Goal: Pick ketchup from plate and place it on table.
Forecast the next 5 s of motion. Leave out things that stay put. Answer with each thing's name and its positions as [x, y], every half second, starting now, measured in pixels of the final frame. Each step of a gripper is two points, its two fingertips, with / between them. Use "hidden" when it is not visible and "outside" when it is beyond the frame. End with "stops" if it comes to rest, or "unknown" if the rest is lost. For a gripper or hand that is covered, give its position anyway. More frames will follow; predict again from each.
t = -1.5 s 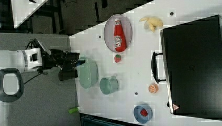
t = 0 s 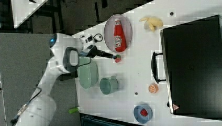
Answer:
red ketchup bottle: [119, 36] [119, 36] [119, 36] [119, 36] [117, 37] [115, 39] [112, 45] [108, 51] [112, 57] [125, 63] [137, 69]
black robot gripper: [117, 57]/[114, 57] [121, 45]/[116, 44] [125, 40]/[116, 39] [127, 39]/[115, 38] [124, 40]/[113, 39] [122, 42]/[110, 40] [119, 48]/[107, 48] [117, 55]/[103, 55] [119, 61]/[107, 61] [127, 64]/[119, 65] [135, 68]/[131, 69]

